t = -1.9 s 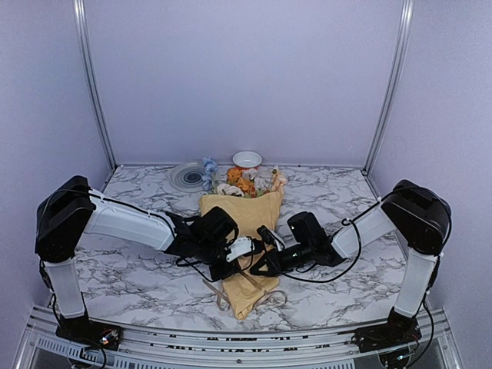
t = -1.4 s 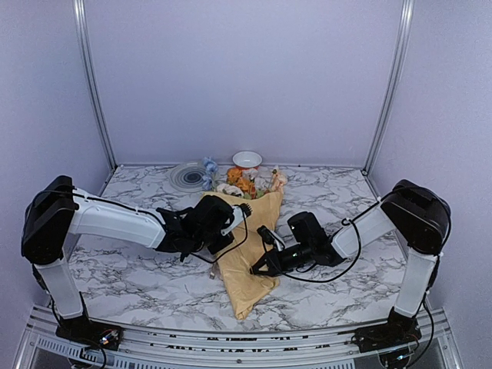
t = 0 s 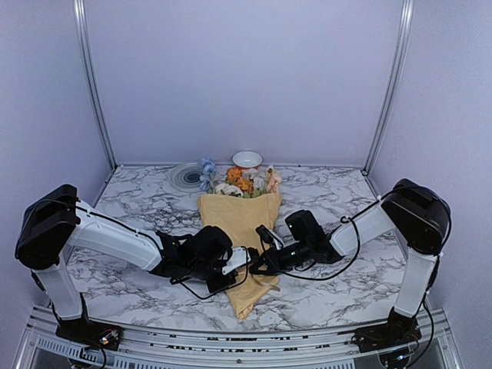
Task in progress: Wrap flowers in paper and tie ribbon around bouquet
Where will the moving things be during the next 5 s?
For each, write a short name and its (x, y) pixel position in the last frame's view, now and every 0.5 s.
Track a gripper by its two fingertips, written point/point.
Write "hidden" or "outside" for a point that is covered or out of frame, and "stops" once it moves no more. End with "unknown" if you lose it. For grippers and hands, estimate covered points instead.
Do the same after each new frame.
flower bouquet in tan paper: (241, 231) (243, 230) (243, 230) (243, 230) (243, 230) (244, 231) (244, 231) (244, 231) (243, 231) (247, 225) (251, 222)
tan ribbon: (258, 281) (258, 279) (259, 274) (259, 273) (259, 272) (243, 265) (238, 262) (238, 262) (238, 250) (237, 235) (243, 237)
robot's left gripper: (236, 275)/(236, 275) (237, 276)/(237, 276) (238, 276)/(238, 276) (238, 276)/(238, 276) (238, 276)/(238, 276) (229, 254)/(238, 273) (169, 246)/(188, 253) (183, 257)/(183, 257) (183, 255)/(183, 255) (118, 232)/(118, 232) (111, 232)/(111, 232)
robot's right gripper: (251, 270)/(254, 270) (259, 273)/(262, 273) (269, 236)/(273, 237) (252, 254)/(261, 250) (259, 255)/(259, 254) (263, 245)/(263, 245) (262, 246)/(262, 246) (262, 246)/(262, 246) (262, 245)/(262, 245) (348, 236)/(348, 236) (351, 242)/(351, 242)

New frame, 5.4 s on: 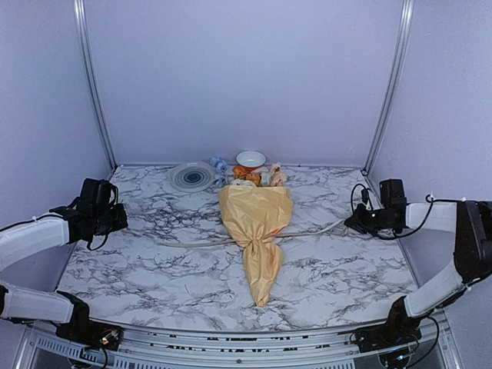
flower bouquet in tan paper: (254, 219) (254, 219) (254, 219) (254, 219) (254, 219) (254, 219) (250, 224) (242, 235) stops
tan ribbon: (248, 239) (242, 230) (242, 225) (249, 224) (257, 223) (257, 223) (259, 234) (264, 254) (262, 258) stops
robot's left gripper: (121, 217)/(121, 217) (167, 182)/(167, 182) (145, 174)/(145, 174) (180, 180)/(180, 180) (203, 145)/(203, 145) (209, 140)/(209, 140) (183, 177)/(183, 177) (209, 265)/(217, 268) (186, 263)/(202, 274) (226, 251)/(235, 259) (231, 255)/(231, 255)
robot's right gripper: (345, 223)/(345, 223) (301, 181)/(301, 181) (311, 182)/(311, 182) (325, 225)/(352, 227) (244, 232)/(254, 215) (226, 236)/(229, 230) (231, 233)/(231, 233) (240, 237)/(240, 237) (240, 236)/(240, 236) (236, 240)/(236, 240) (233, 243)/(234, 241)

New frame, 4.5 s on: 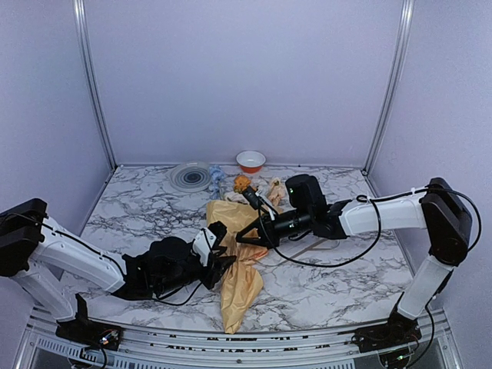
robot's left gripper: (227, 251)/(236, 259) (230, 255)/(230, 255) (226, 247)/(226, 247) (222, 235)/(222, 235) (222, 237)/(222, 237) (217, 253)/(217, 253) (204, 268)/(218, 286) (219, 257)/(229, 269) (216, 254)/(226, 273) (225, 260)/(234, 271) (228, 256)/(235, 266)
robot's right gripper: (236, 239)/(236, 239) (233, 244)/(234, 243) (227, 254)/(230, 251) (221, 264)/(223, 259) (219, 256)/(223, 250) (222, 253)/(222, 253) stops

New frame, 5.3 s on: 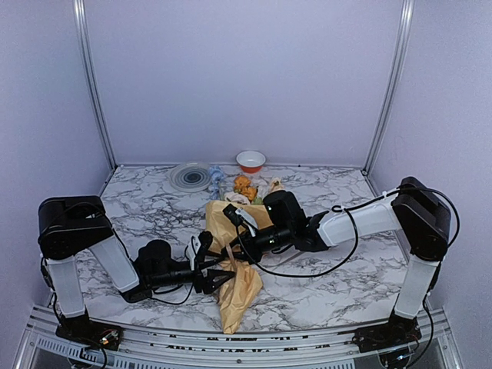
tan ribbon: (258, 264) (258, 264) (260, 264) (266, 264) (270, 263) (270, 263) (267, 259) (258, 247) (215, 247) (207, 253) (201, 268)
robot's left gripper: (225, 258)/(234, 274) (233, 258)/(238, 267) (235, 262)/(235, 262) (235, 263)/(235, 263) (235, 265)/(235, 265) (235, 266)/(235, 266) (235, 266)/(235, 266) (236, 266)/(236, 266) (238, 269)/(238, 269) stops
robot's right gripper: (222, 254)/(222, 254) (222, 254)/(222, 254) (225, 252)/(227, 250) (297, 222)/(307, 220) (334, 242)/(345, 244) (336, 226)/(348, 227) (333, 241)/(333, 241) (288, 197)/(288, 197) (177, 199)/(177, 199) (163, 197)/(163, 197) (137, 238)/(160, 220)

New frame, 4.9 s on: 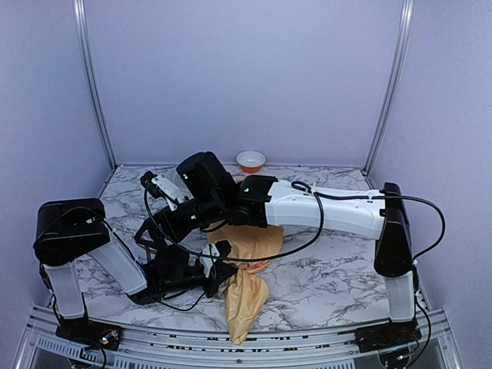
tan ribbon: (200, 271) (206, 252) (213, 257) (217, 267) (218, 275) (218, 275) (219, 275) (221, 278) (221, 278) (220, 278) (224, 278)
robot's left gripper: (237, 270)/(237, 270) (237, 271)/(237, 271) (237, 271)/(237, 271) (238, 271)/(238, 271) (238, 272)/(238, 272) (239, 273)/(239, 273) (239, 273)/(239, 273) (220, 248)/(233, 265) (185, 270)/(195, 274) (188, 279)/(189, 280) (209, 244)/(209, 244)
robot's right gripper: (137, 239)/(160, 222) (155, 198)/(186, 179) (176, 230)/(199, 212) (186, 233)/(206, 215) (239, 225)/(247, 204) (254, 285)/(246, 255) (238, 270)/(238, 270) (238, 264)/(238, 264) (237, 261)/(237, 261) (237, 262)/(237, 262) (237, 256)/(237, 256)

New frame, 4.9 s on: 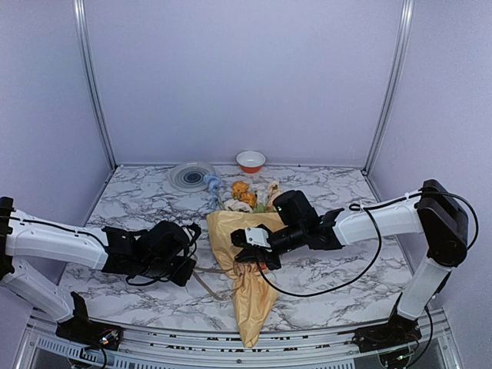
tan ribbon: (221, 278) (233, 277) (254, 274) (259, 283) (262, 293) (264, 296) (262, 294) (261, 294) stops
robot's left gripper: (192, 267)/(192, 267) (260, 244)/(260, 244) (331, 233)/(331, 233) (326, 245)/(326, 245) (304, 294)/(304, 294) (294, 290)/(295, 299) (246, 253)/(255, 276) (221, 247)/(235, 262) (235, 253)/(240, 258) (232, 259)/(232, 259) (228, 260)/(228, 260)
robot's right gripper: (237, 260)/(237, 260) (241, 247)/(241, 247) (241, 249)/(241, 249) (242, 249)/(242, 249) (243, 250)/(243, 250) (242, 249)/(242, 249) (241, 248)/(241, 248) (231, 253)/(231, 253) (230, 253)/(230, 253) (234, 256)/(235, 248) (229, 266)/(230, 263)

